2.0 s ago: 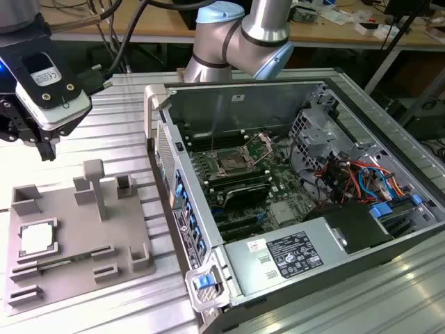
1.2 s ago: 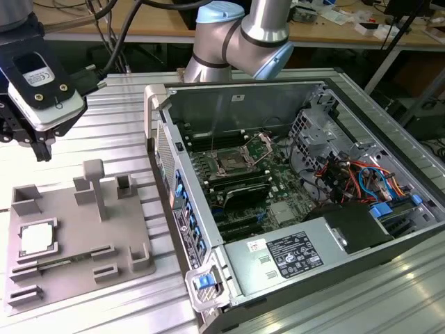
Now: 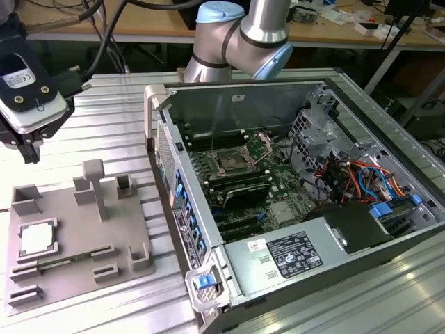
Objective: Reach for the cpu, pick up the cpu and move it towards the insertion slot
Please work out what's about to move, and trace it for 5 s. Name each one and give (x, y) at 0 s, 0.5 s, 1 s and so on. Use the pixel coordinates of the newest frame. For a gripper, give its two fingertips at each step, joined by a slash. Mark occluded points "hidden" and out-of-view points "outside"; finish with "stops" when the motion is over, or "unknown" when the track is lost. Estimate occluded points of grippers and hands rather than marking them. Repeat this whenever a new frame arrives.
gripper: (35, 160)/(34, 160) (33, 160)/(33, 160) (37, 160)/(29, 161) (42, 159)/(23, 162) (45, 158)/(19, 162) (51, 157)/(11, 162) (48, 157)/(7, 163) (48, 157)/(6, 163) (48, 157)/(6, 163) (45, 158)/(3, 164) (40, 159)/outside

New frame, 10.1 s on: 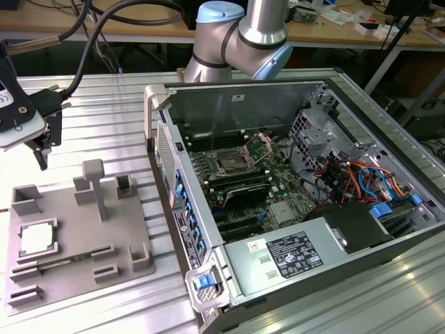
gripper: (43, 166)/outside (43, 167)/outside (43, 167)/outside (45, 170)/outside (46, 173)/(0, 180) (47, 179)/(2, 186) (44, 184)/outside (43, 190)/outside (44, 195)/(0, 203) stops

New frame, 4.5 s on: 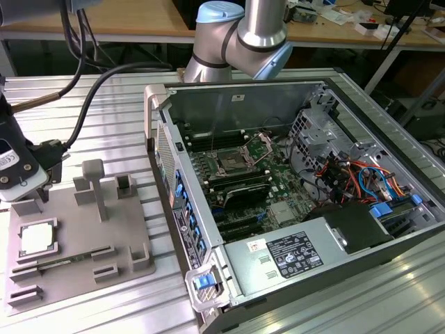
gripper: (45, 198)/(1, 206) (45, 198)/(2, 206) (45, 198)/(2, 206) (45, 199)/(2, 207) (46, 201)/(3, 209) (49, 206)/(7, 214) (50, 209)/(9, 217) (51, 211)/(11, 219) stops

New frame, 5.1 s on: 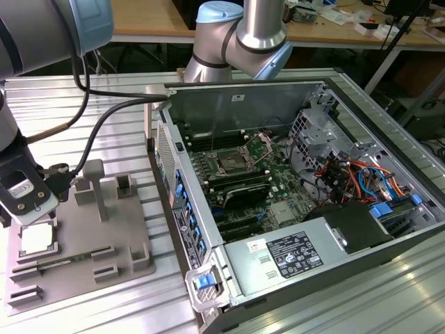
gripper: (52, 214)/(12, 222) (53, 217)/(13, 225) (55, 224)/(16, 232) (59, 226)/(15, 236) (60, 229)/(17, 239) (60, 232)/(18, 241) (60, 233)/(18, 243) (60, 234)/(18, 243) (61, 234)/(19, 243) stops

